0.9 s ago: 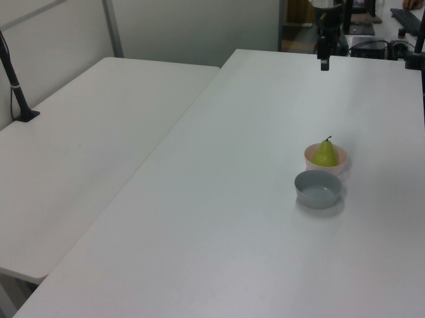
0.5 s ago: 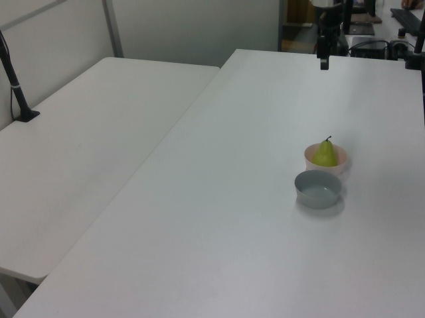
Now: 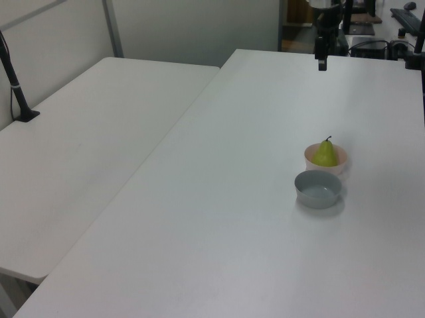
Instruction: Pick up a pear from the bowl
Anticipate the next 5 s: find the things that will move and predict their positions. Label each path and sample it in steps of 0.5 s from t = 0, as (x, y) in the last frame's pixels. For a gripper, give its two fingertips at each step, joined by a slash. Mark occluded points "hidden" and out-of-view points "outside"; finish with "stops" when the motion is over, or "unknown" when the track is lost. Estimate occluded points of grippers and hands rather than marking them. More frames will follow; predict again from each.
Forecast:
green pear: (325, 155) (325, 155) (325, 155) (325, 155) (325, 155) (325, 156) (324, 154) (327, 117) (324, 89) (320, 87) (310, 109)
gripper: (331, 56)/(323, 70) (319, 69)/(316, 85) (322, 85)/(322, 102) (328, 113)/(333, 130) (324, 141)/(331, 157) (321, 150)/(328, 165) (320, 149)/(326, 163) (324, 111)/(330, 123) (324, 83)/(325, 94) (322, 80)/(320, 90) (312, 103)/(310, 115)

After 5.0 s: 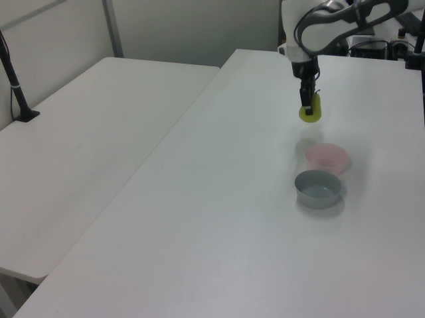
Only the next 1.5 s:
green pear: (310, 109) (307, 119) stops
gripper: (312, 103)/(310, 114) (309, 110)/(307, 124) (306, 93)/(302, 108) (329, 51)/(325, 65)

